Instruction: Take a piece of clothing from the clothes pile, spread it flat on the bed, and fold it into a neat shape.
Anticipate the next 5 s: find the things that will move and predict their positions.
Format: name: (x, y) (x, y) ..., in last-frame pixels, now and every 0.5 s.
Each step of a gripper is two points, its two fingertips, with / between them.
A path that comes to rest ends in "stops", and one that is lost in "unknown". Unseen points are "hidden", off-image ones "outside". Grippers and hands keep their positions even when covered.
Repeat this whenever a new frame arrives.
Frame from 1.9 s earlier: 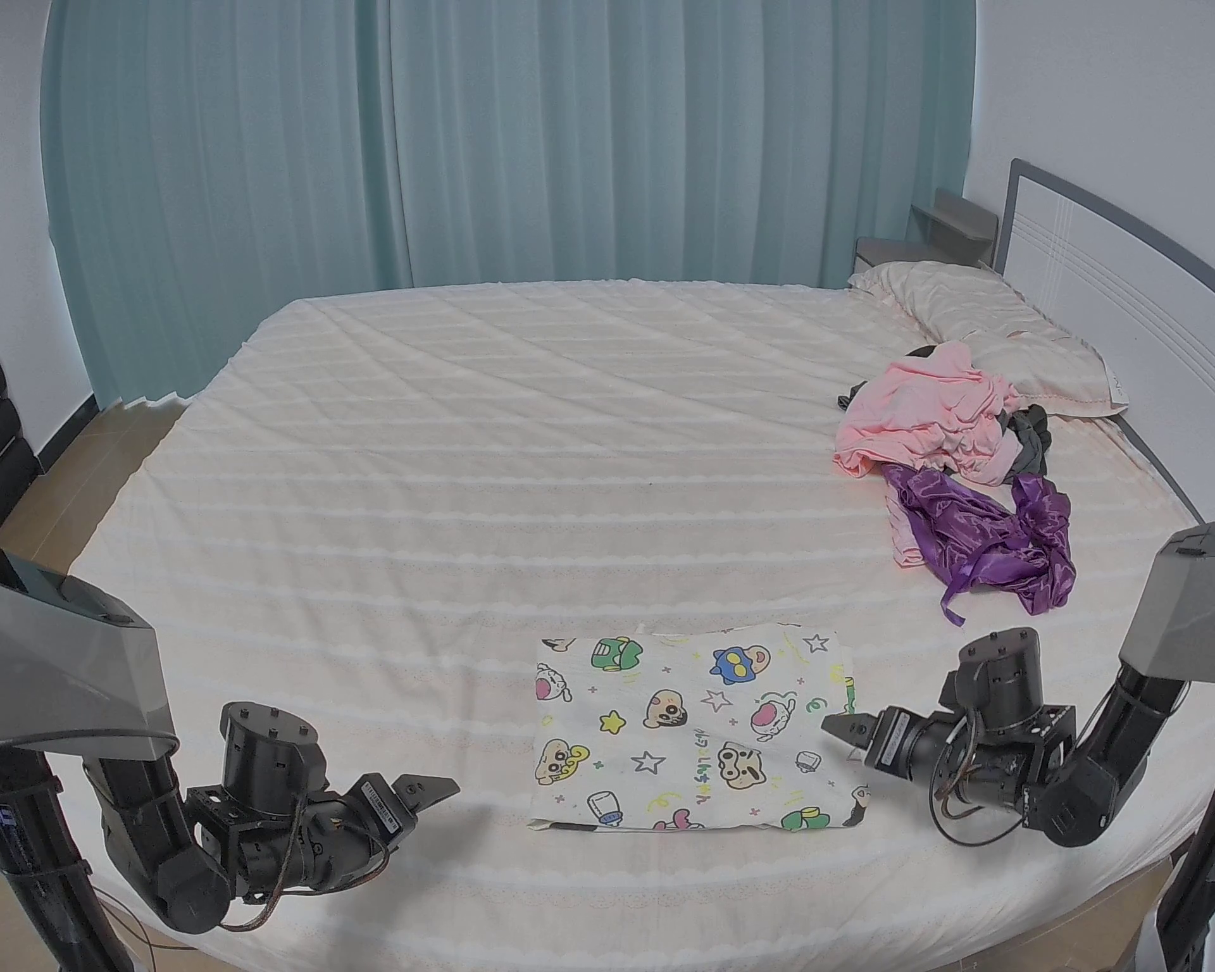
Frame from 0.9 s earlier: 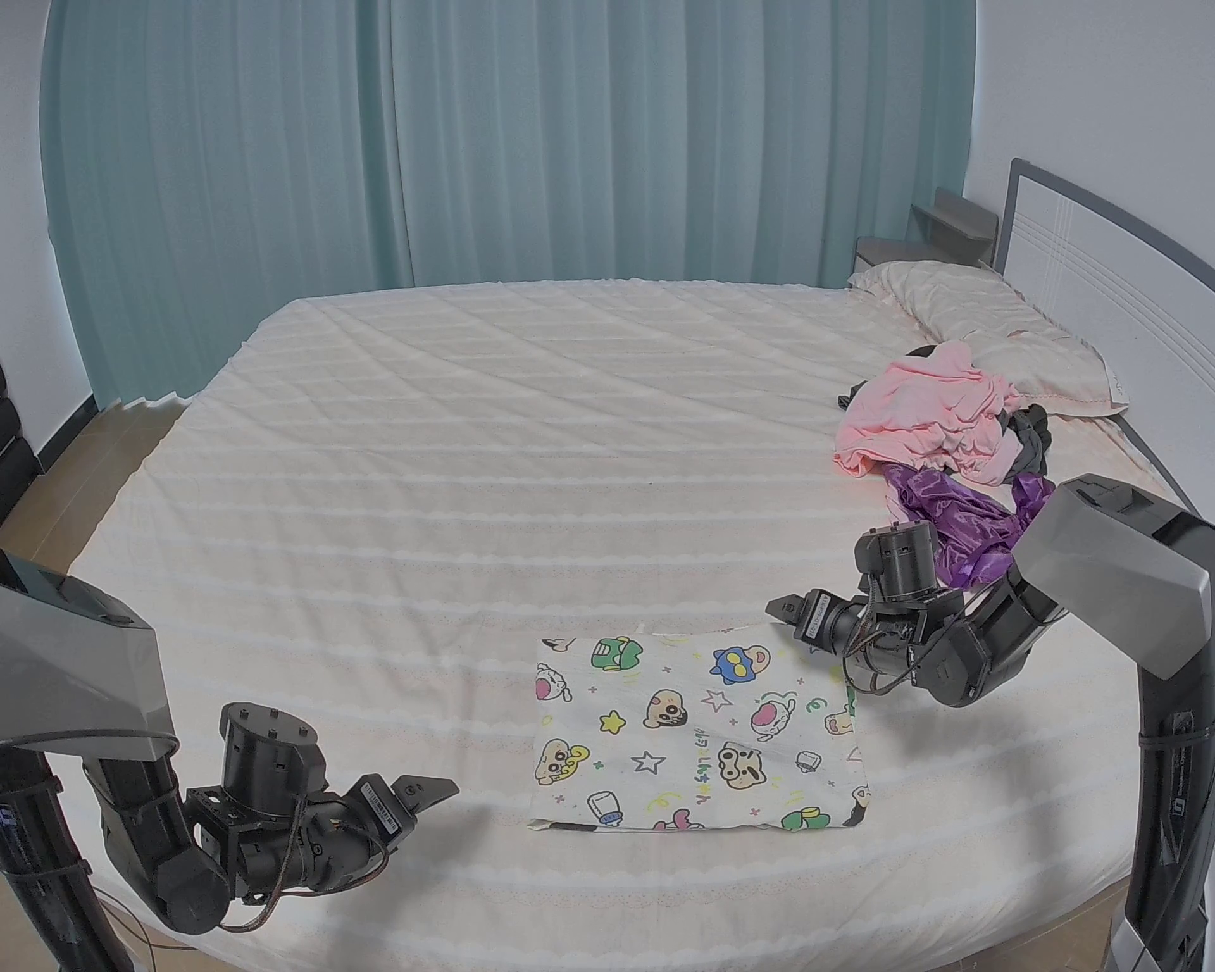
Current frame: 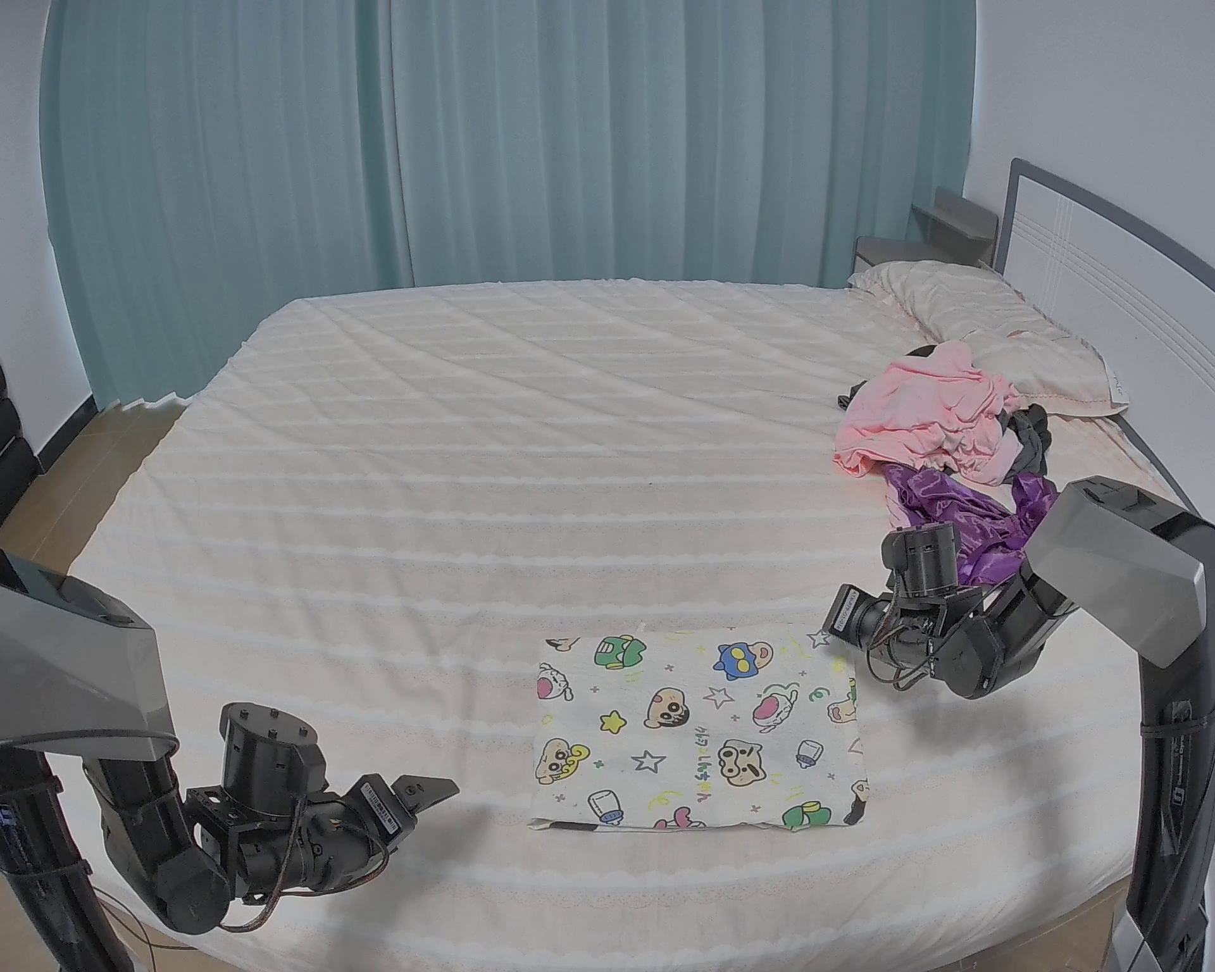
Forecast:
white cartoon-print garment: (697, 725) (697, 725) (697, 725) (697, 726) (695, 728) (691, 729) (692, 730) (693, 731) (694, 732) (689, 745) (684, 755)
robot's left gripper: (394, 843)/(453, 789) (394, 843)/(453, 788) (417, 758)/(486, 712) (519, 715)/(599, 681) (570, 744)/(647, 716) (601, 737)/(610, 733) (592, 735)/(601, 731) (592, 730)/(601, 726) (593, 731)/(602, 727) (589, 739)/(601, 733) (511, 736)/(589, 698)
robot's right gripper: (836, 619)/(838, 621) (842, 614)/(860, 624) (840, 650)/(904, 683) (803, 701)/(868, 726) (769, 727)/(831, 748) (794, 727)/(797, 729) (808, 720)/(811, 722) (814, 712)/(817, 714) (819, 710)/(822, 712) (823, 710)/(829, 714) (809, 710)/(868, 743)

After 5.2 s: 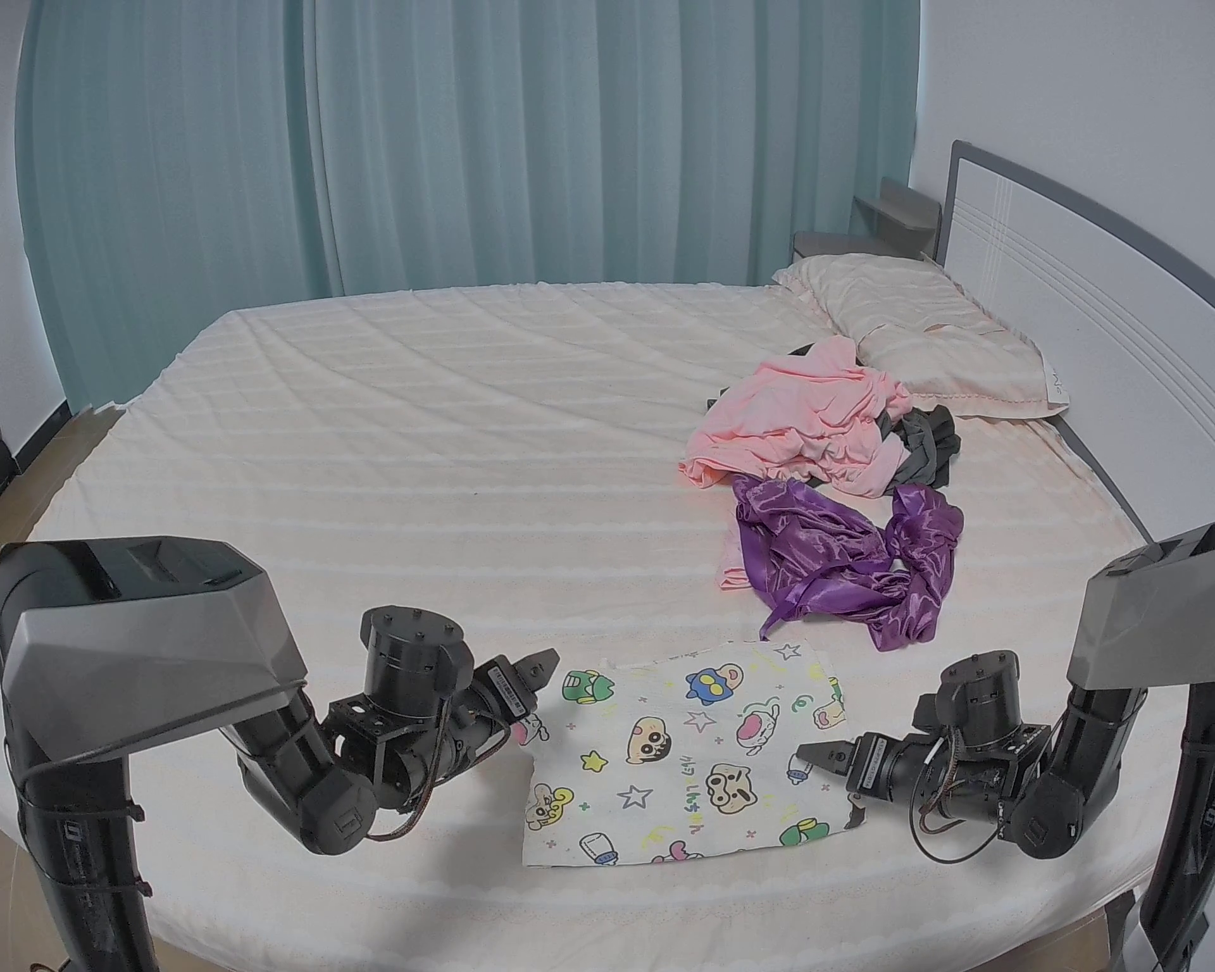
robot's left gripper: (475, 701)/(551, 658) (469, 683)/(543, 636) (493, 685)/(562, 631) (530, 703)/(596, 643) (541, 692)/(605, 638) (499, 663)/(557, 604) (489, 658)/(545, 598) (490, 657)/(545, 597) (490, 656)/(546, 596) (484, 651)/(541, 591) (381, 594)/(451, 535)
robot's right gripper: (804, 747)/(870, 768) (811, 775)/(859, 786) (848, 793)/(852, 794) (813, 783)/(885, 788) (820, 744)/(889, 754) (797, 650)/(864, 671) (767, 638)/(815, 653) (799, 642)/(801, 643) (821, 633)/(824, 634) (813, 611)/(876, 641) (898, 596)/(962, 626)

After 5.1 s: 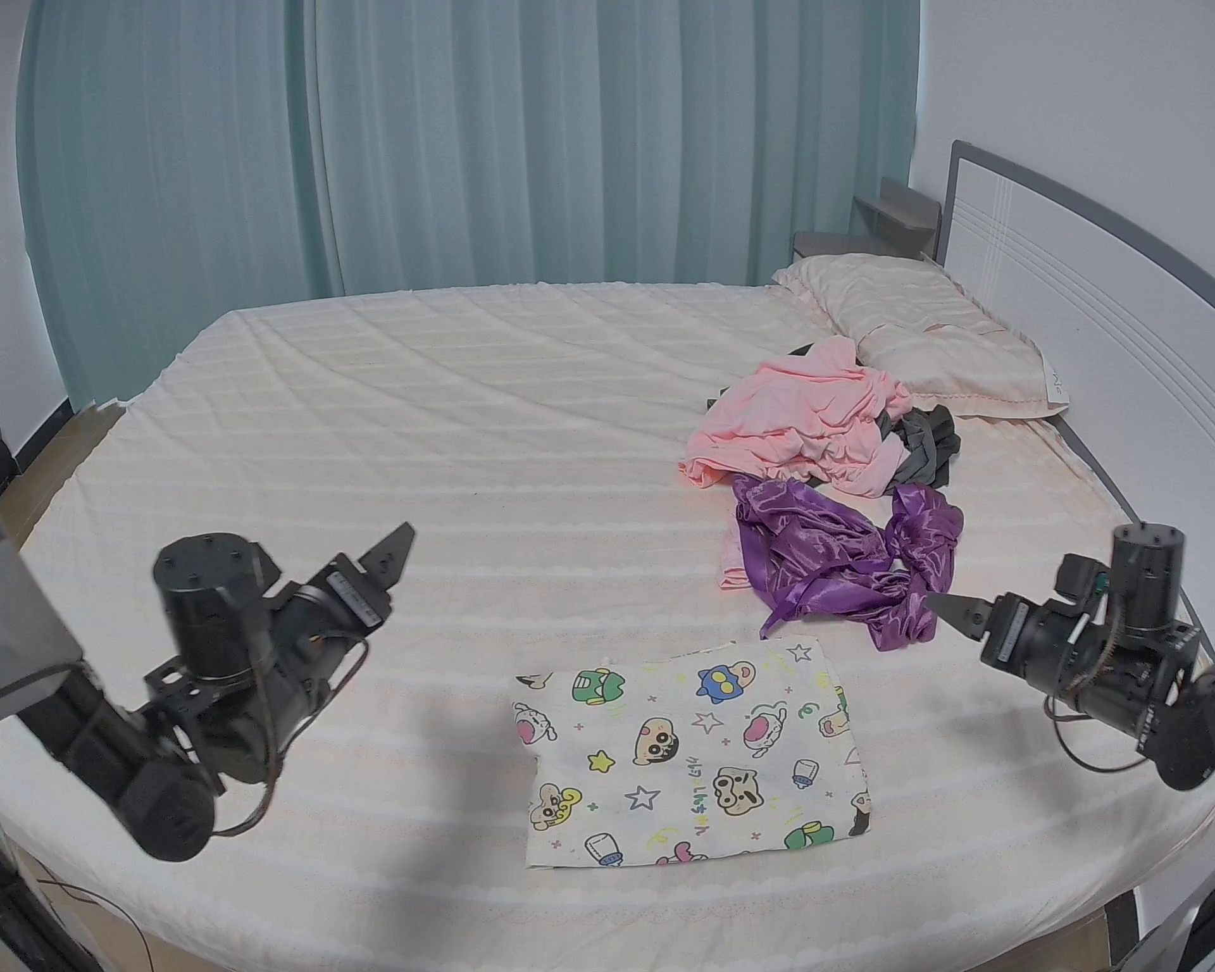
robot's left gripper: (337, 591)/(409, 533) (96, 612)/(166, 561) outside/(39, 665) outside outside/(8, 760) (4, 788)/(85, 810) (46, 799)/(130, 844) (48, 808)/(131, 846) stops
robot's right gripper: (928, 598)/(992, 627) (1058, 656)/(1112, 662) (1108, 786)/(1163, 761) (1138, 822)/(1202, 784) (1123, 841)/(1198, 774) (1149, 812)/(1211, 775) (1144, 816)/outside (1129, 833)/(1195, 779) (1141, 819)/(1205, 776) stops

